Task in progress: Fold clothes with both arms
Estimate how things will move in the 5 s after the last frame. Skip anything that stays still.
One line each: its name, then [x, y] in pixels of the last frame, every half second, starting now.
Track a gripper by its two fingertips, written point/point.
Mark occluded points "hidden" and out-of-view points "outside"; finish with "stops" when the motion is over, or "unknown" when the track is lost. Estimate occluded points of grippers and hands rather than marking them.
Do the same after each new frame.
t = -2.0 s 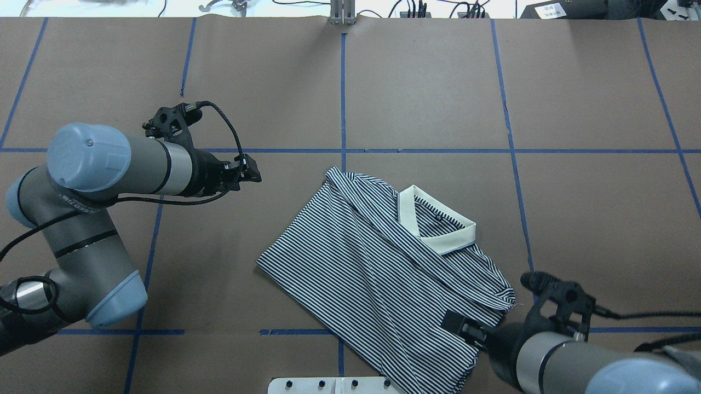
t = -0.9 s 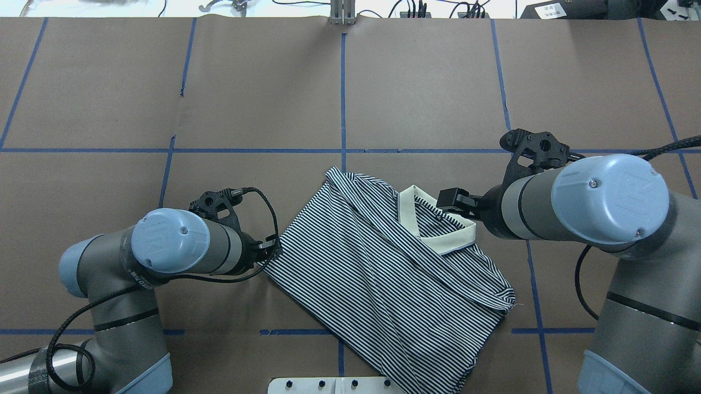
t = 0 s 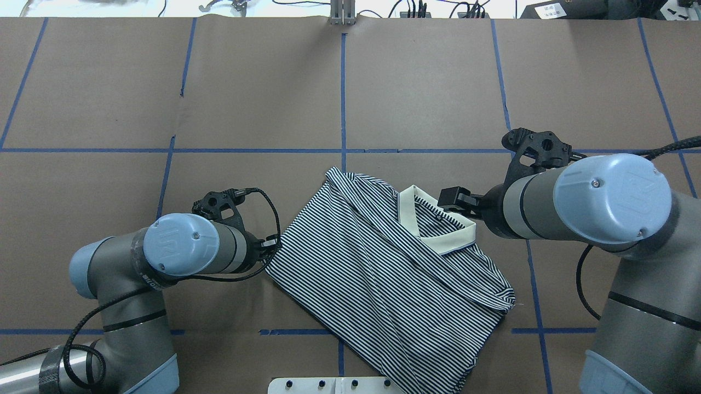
striped shirt with white collar: [388, 277] [380, 269] [338, 230] [311, 189] stops
robot's left gripper: [260, 256]/[271, 252] [252, 230]/[253, 230] [240, 136]/[240, 135] [254, 76]/[255, 76] [234, 81]/[245, 78] [218, 96]/[231, 92] [215, 97]/[228, 93] [211, 100]/[224, 97] stops
robot's right gripper: [448, 207]/[495, 223] [447, 207]/[494, 223] [446, 209]/[493, 225] [443, 203]/[490, 220] [424, 196]/[469, 212] [377, 209]/[421, 223] [337, 234]/[381, 239] [327, 252]/[368, 245] [327, 264]/[368, 254] [332, 267]/[372, 256] [357, 266]/[395, 252]

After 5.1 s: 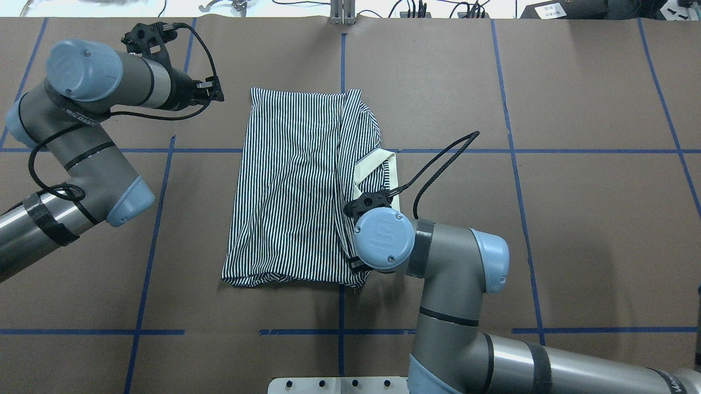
robot's left gripper: [209, 101]/[223, 97] [208, 101]/[222, 97] [201, 105]/[216, 101] [200, 106]/[214, 102] [199, 107]/[213, 103] [198, 107]/[213, 103] [198, 107]/[213, 103] [188, 112]/[203, 108] [158, 126]/[175, 122] stops
robot's right gripper: [366, 266]/[404, 252] [382, 263]/[421, 248] [346, 246]/[386, 232] [337, 245]/[375, 231] [340, 246]/[377, 231] [360, 237]/[397, 221] [388, 234]/[425, 218] [363, 216]/[401, 200] [333, 204]/[370, 191] [337, 203]/[373, 191] [364, 198]/[400, 185]

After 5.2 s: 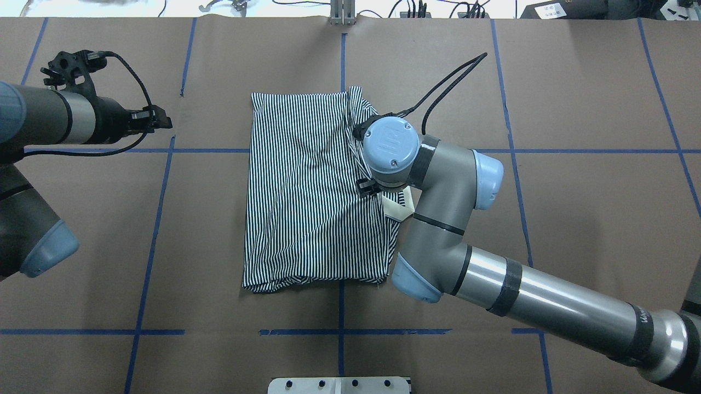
robot's right gripper: [375, 192]/[411, 179] [403, 193]/[440, 178] [376, 179]/[414, 165] [352, 159]/[388, 147] [366, 145]/[401, 134] [391, 128]/[426, 115] [358, 148]/[397, 145] [344, 212]/[380, 225] [352, 247]/[380, 264] [359, 253]/[385, 270] [367, 257]/[389, 271]

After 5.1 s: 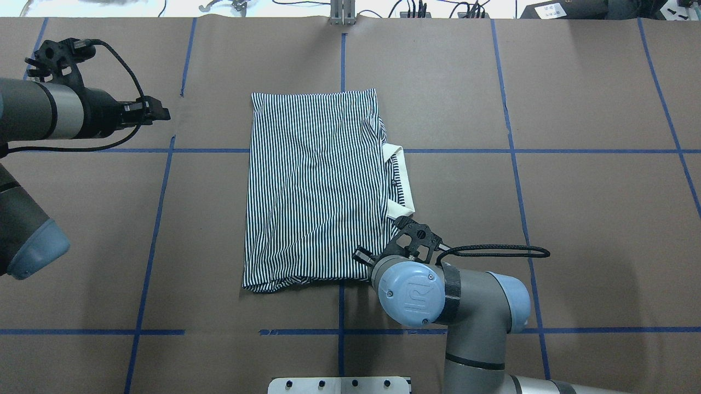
striped shirt with white collar: [322, 190] [322, 190] [322, 190] [323, 200] [324, 201] [324, 201] [324, 201] [325, 203] [329, 199] [330, 183] [332, 179]
robot's left gripper: [152, 119]/[169, 114] [153, 119]/[169, 114] [174, 134]/[189, 125] [215, 213]/[230, 201] [234, 270]/[251, 258] [238, 293]/[256, 281] [238, 298]/[253, 289] [250, 292]/[251, 292] [261, 271]/[262, 271] [258, 188]/[258, 188] [257, 173]/[258, 172]
robot's right gripper: [369, 259]/[387, 270] [376, 263]/[378, 264] [374, 263]/[376, 265] [374, 278]/[376, 279] [376, 277]/[378, 279] [376, 277]/[378, 278] [376, 276]/[378, 278] [376, 277]/[378, 278] [388, 267]/[390, 268] [382, 192]/[384, 193] [375, 164]/[377, 165]

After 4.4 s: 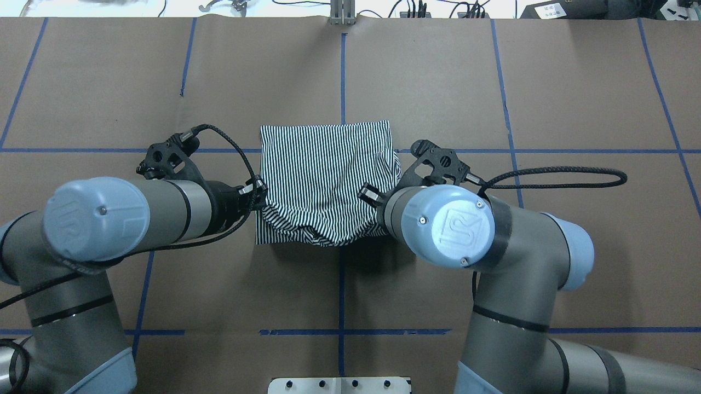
striped shirt with white collar: [330, 184] [332, 180] [332, 175] [333, 170] [334, 167] stops
robot's left gripper: [261, 202]/[262, 202] [255, 175]/[256, 175] [260, 158]/[261, 158] [261, 128]/[262, 128] [232, 96]/[250, 90] [241, 96]/[257, 90] [294, 151]/[294, 151] [313, 174]/[313, 174] [304, 130]/[304, 130] [277, 70]/[277, 69] [248, 70]/[248, 70]
robot's right gripper: [383, 207]/[386, 209] [375, 169]/[377, 170] [370, 150]/[373, 151] [368, 125]/[370, 126] [378, 80]/[392, 88] [383, 64]/[415, 81] [395, 59]/[430, 77] [397, 60]/[432, 77] [403, 66]/[438, 83] stops

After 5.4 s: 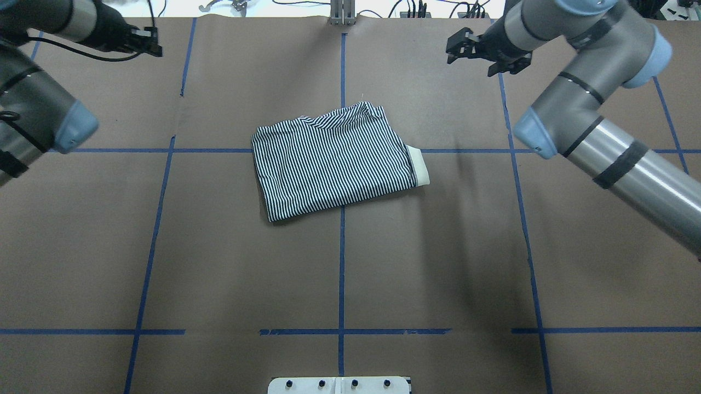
robot's left gripper: [158, 52]/[158, 52] outside outside outside outside outside outside outside outside outside outside
robot's right gripper: [454, 60]/[490, 72] [607, 36]/[644, 39] outside outside outside outside outside outside outside outside outside

